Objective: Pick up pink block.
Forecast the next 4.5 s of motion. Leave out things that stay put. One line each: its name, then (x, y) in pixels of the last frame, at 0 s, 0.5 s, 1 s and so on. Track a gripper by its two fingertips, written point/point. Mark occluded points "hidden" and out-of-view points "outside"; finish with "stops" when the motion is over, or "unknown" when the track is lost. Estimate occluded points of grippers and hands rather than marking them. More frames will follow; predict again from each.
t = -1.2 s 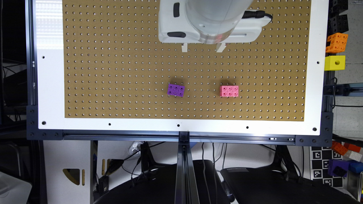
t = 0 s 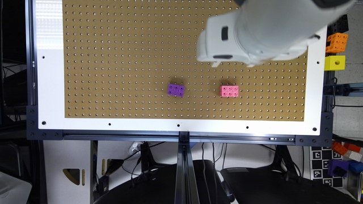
white robot gripper: (213, 67)/(248, 67) (219, 79)/(252, 80) (216, 82)/(248, 83) (213, 84)/(242, 86) (213, 87)/(241, 89) (214, 91)/(240, 92) (216, 95)/(241, 96) (215, 95)/(239, 96) stops

